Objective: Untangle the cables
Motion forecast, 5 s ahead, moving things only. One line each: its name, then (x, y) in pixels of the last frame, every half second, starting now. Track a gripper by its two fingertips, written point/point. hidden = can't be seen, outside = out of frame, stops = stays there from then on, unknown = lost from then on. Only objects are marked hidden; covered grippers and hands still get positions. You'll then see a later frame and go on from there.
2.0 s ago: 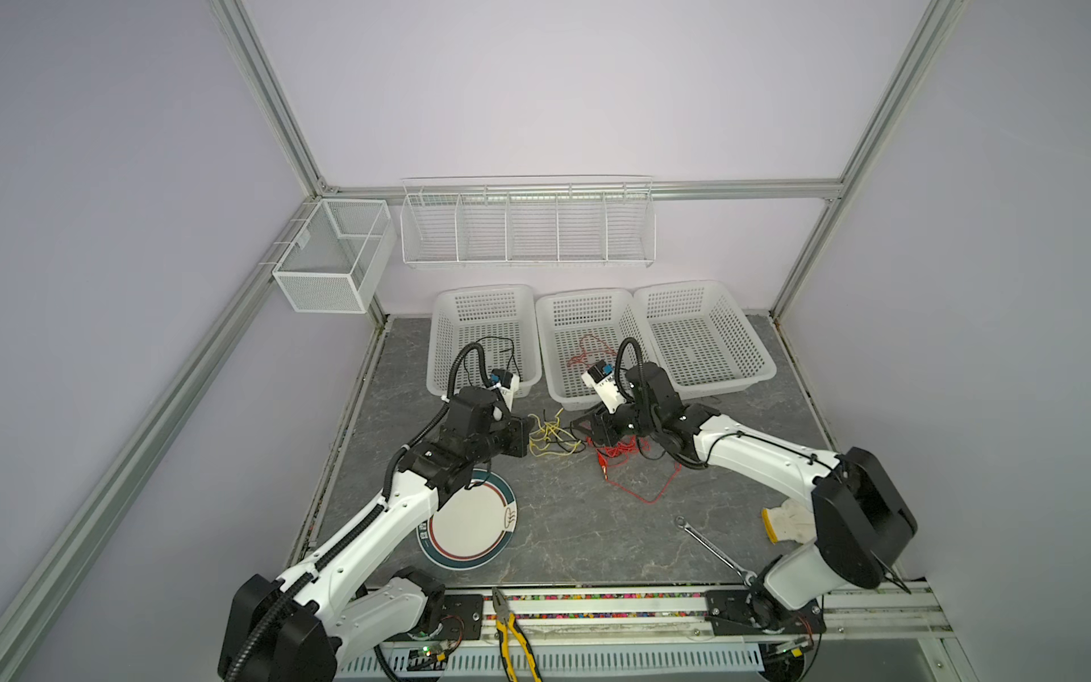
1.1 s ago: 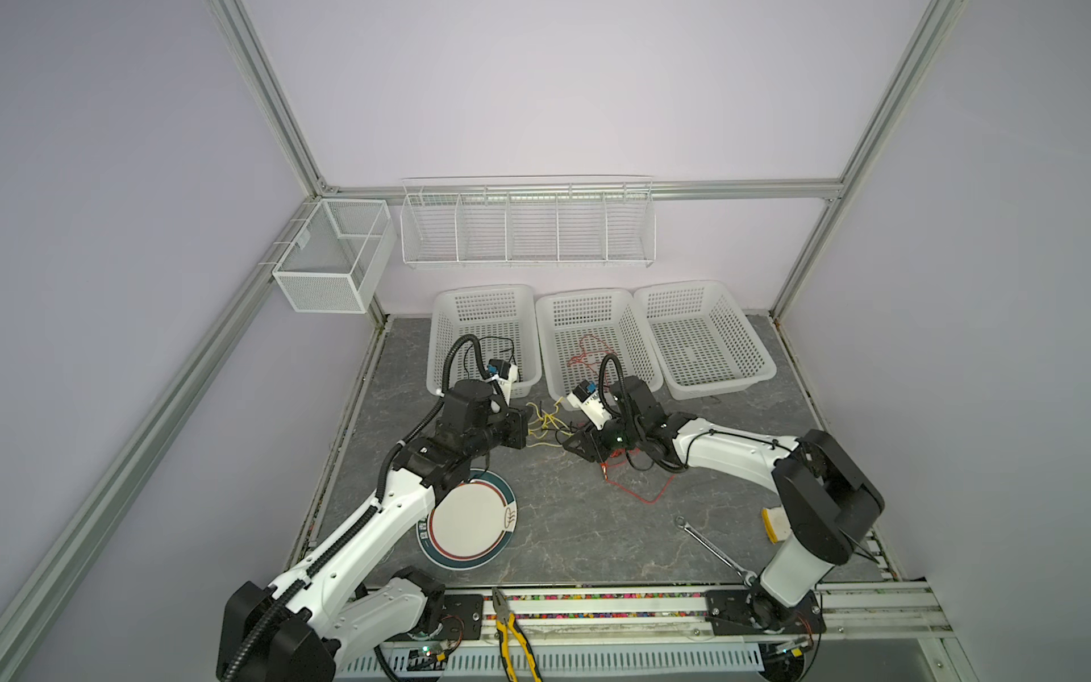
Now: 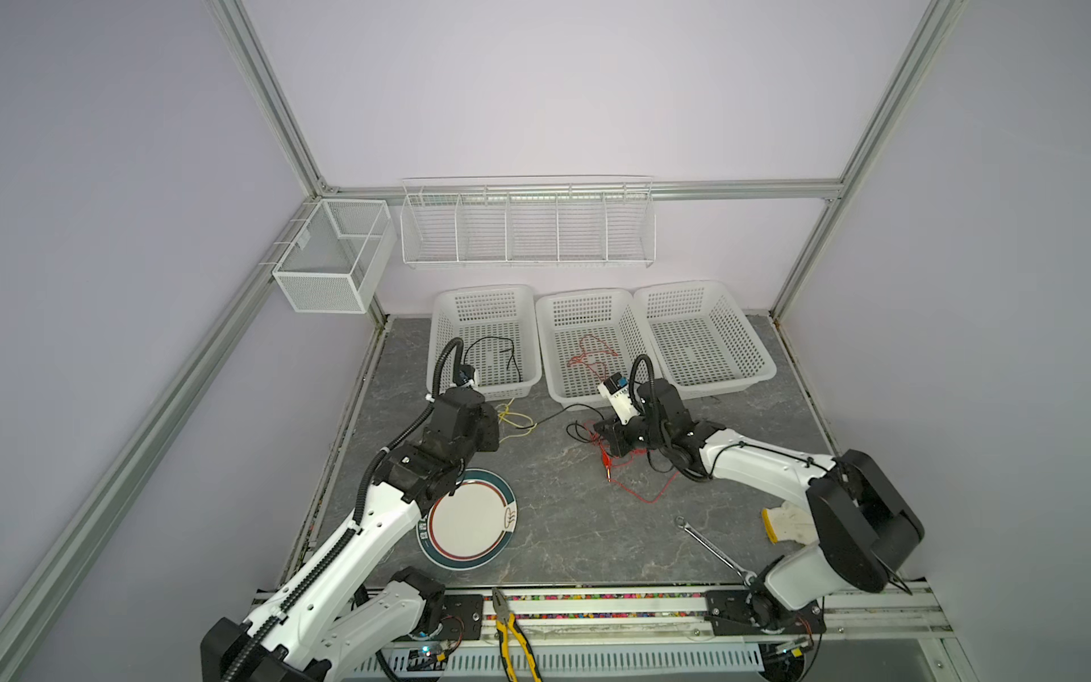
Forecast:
yellow cable: (516, 421) (513, 432) (502, 443) (515, 434) (525, 405) (537, 401) (550, 393) (554, 391) (576, 385) (643, 350) hidden
yellow cable: (513, 419) (510, 427) (502, 434) (514, 425) (521, 399) (532, 397) (541, 399) (544, 396) (526, 391) (514, 395) (553, 418)
black cable: (573, 423) (578, 404) (589, 383) (574, 415) (565, 433) (564, 438) (564, 438) (567, 435) stops
red cable: (631, 465) (622, 462) (608, 462) (602, 465) (594, 468) stops
robot's left gripper: (481, 413)/(483, 413) (479, 417)/(481, 417) (478, 423)/(480, 423) (490, 412)/(492, 412) (500, 383)/(501, 384) (517, 384)/(518, 384) (529, 381)/(530, 381) (529, 379)/(531, 379) (505, 379)/(506, 379) (497, 393)/(498, 393) (539, 409)/(540, 409)
robot's right gripper: (594, 427)/(596, 426) (588, 379)/(589, 377) (608, 361)/(609, 359) (597, 387)/(598, 385) (585, 433)/(588, 431) (576, 431)/(593, 414) (557, 409)/(573, 392) (559, 405)/(562, 402) (586, 394)/(587, 393) (651, 357)/(653, 356) (696, 351)/(699, 351)

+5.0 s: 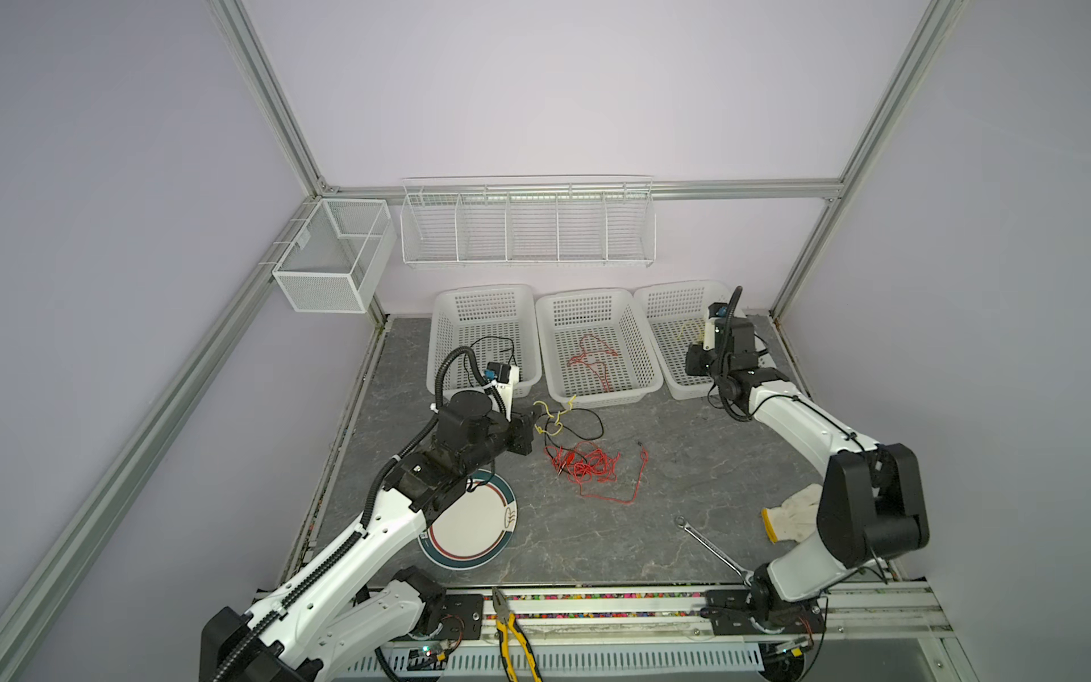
yellow cable: (552, 418) (561, 418) (563, 418) (565, 416) (567, 411) (570, 412) (591, 397) (616, 376) (641, 356) (659, 359) (678, 362)
robot's left gripper: (537, 409)/(538, 409) (552, 408)/(553, 408) (550, 408)/(552, 409) (553, 401)/(555, 402) (559, 395)/(561, 395) (560, 400)/(561, 400) (559, 403)/(560, 404) (542, 403)/(568, 406) (529, 403)/(565, 408) stops
robot's right gripper: (696, 349)/(698, 349) (692, 355)/(699, 355) (668, 349)/(680, 349) (610, 385)/(620, 377) (583, 409)/(594, 395) (578, 407)/(588, 396) (580, 400)/(583, 397) (584, 395)/(586, 394) (645, 352)/(647, 351) (696, 355)/(698, 356) (689, 366)/(702, 368)

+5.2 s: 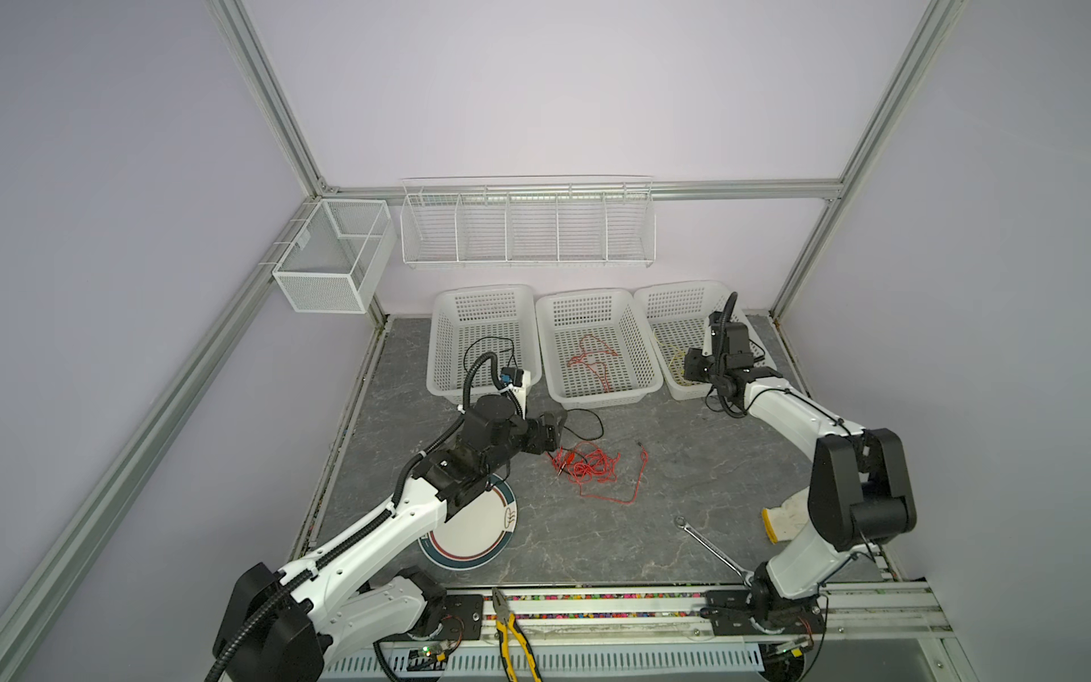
robot's left gripper: (528, 409)/(565, 414) (531, 416)/(566, 421) (536, 428)/(568, 431) (552, 433)/(563, 434) (563, 430)/(565, 431) (580, 408)/(582, 408) (591, 409)/(592, 410) (577, 409)/(578, 410) (575, 408)/(576, 408) (576, 402)/(578, 402) (565, 400)/(589, 407)
robot's right gripper: (686, 358)/(704, 361) (667, 359)/(687, 361) (620, 394)/(637, 389) (604, 404)/(619, 396) (599, 406)/(613, 398) (584, 415)/(597, 404) (586, 414)/(601, 403) (587, 420)/(600, 409) (568, 441)/(577, 427) (569, 431)/(574, 424) (578, 419)/(579, 417)

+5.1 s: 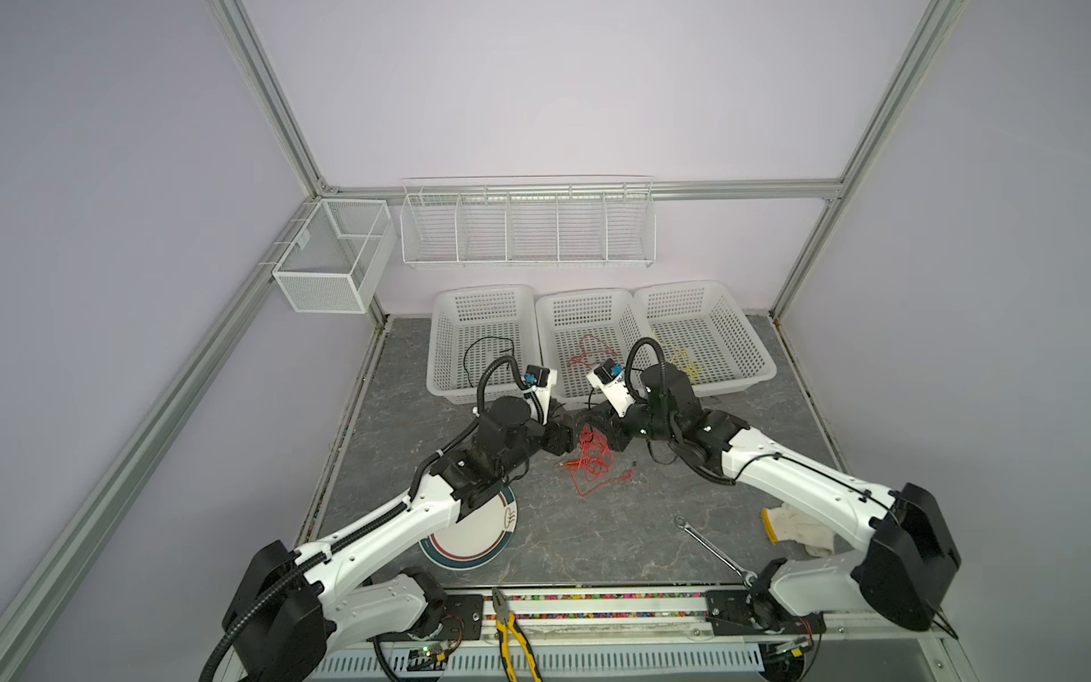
black cable: (586, 421) (590, 403) (597, 396) (597, 392) (607, 402) (607, 420) (608, 421) (607, 420) (602, 415) (597, 409) (592, 465)
robot's left gripper: (558, 402)/(588, 413) (566, 419)/(592, 432) (585, 424)/(587, 424) (565, 437)/(567, 437) (558, 443)/(559, 443) (551, 434)/(576, 442) (572, 414)/(597, 426) (604, 406)/(614, 412) (605, 403)/(606, 404) (587, 373)/(588, 373) (578, 371)/(579, 372)
robot's right gripper: (583, 416)/(584, 415) (582, 397)/(584, 396) (589, 393)/(591, 391) (605, 357)/(607, 355) (644, 326)/(646, 325) (637, 332)/(639, 330) (629, 337)/(631, 335) (626, 340)/(627, 338) (625, 345)/(628, 343) (615, 375)/(625, 369) (598, 405)/(620, 392)

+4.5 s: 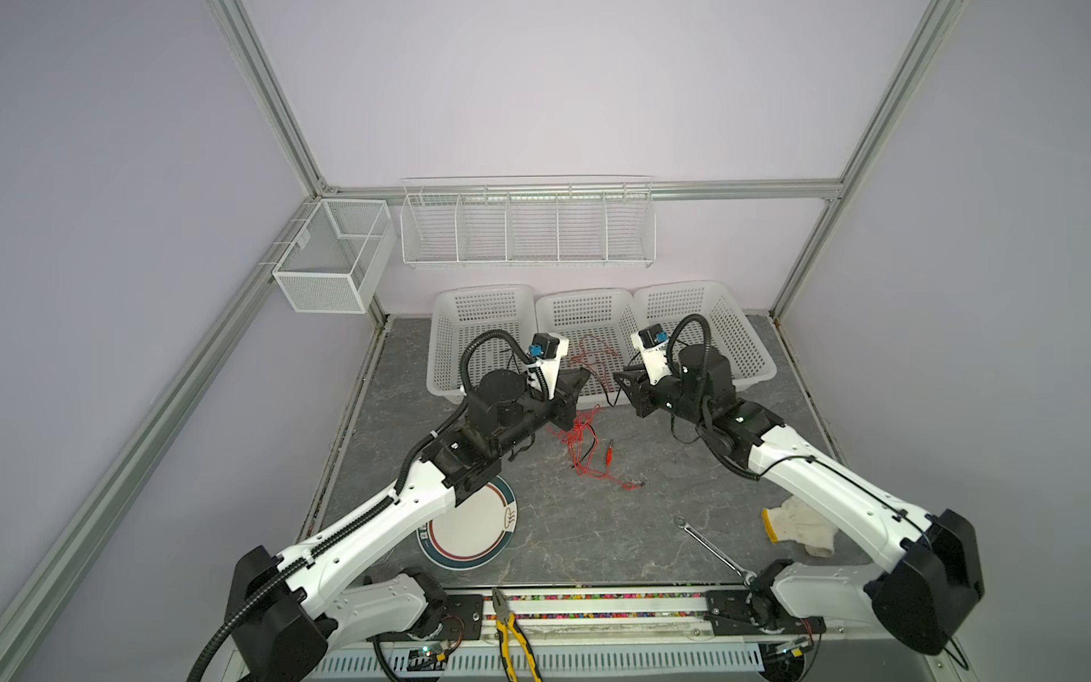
black cable: (597, 409) (592, 465) (573, 447) (556, 467) (547, 454) (532, 439) (510, 395) (501, 359) (505, 358) (507, 364) (513, 370)
red cable: (590, 450) (571, 459) (571, 457) (578, 460) (577, 457) (571, 455) stops
robot's left gripper: (587, 373)/(588, 373) (578, 371)/(579, 372) (574, 370)/(575, 370) (581, 369)/(583, 370) (571, 362)/(572, 363) (529, 339)/(531, 339) (480, 285)/(482, 285) (469, 272)/(470, 272) (466, 299)/(468, 299) (474, 329)/(475, 329) (474, 332)/(486, 328)
robot's right gripper: (615, 375)/(625, 369) (598, 405)/(620, 392) (588, 425)/(607, 404) (555, 430)/(567, 408) (558, 425)/(567, 413) (570, 434)/(580, 423) (570, 435)/(581, 423) (573, 443)/(583, 432) stops

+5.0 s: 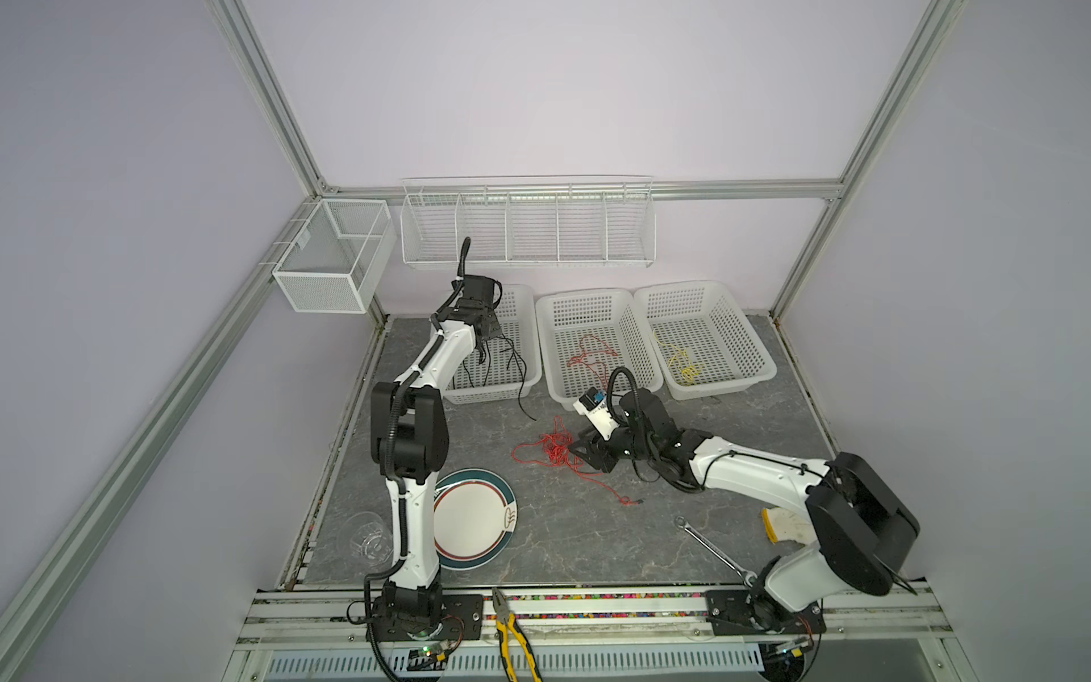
black cable: (513, 370) (507, 368) (500, 366) (495, 363) stops
robot's left gripper: (474, 332)/(486, 328) (470, 346)/(496, 338) (498, 352)/(528, 348) (520, 396)/(551, 398) (512, 413)/(542, 414) stops
robot's right gripper: (569, 448)/(579, 436) (568, 450)/(578, 438) (569, 450)/(580, 438) (577, 459)/(587, 449) (582, 466)/(591, 457) (584, 469)/(594, 460) (580, 463)/(589, 456) (581, 467)/(590, 460) (570, 454)/(579, 447) (572, 453)/(576, 450) (576, 433)/(577, 432)

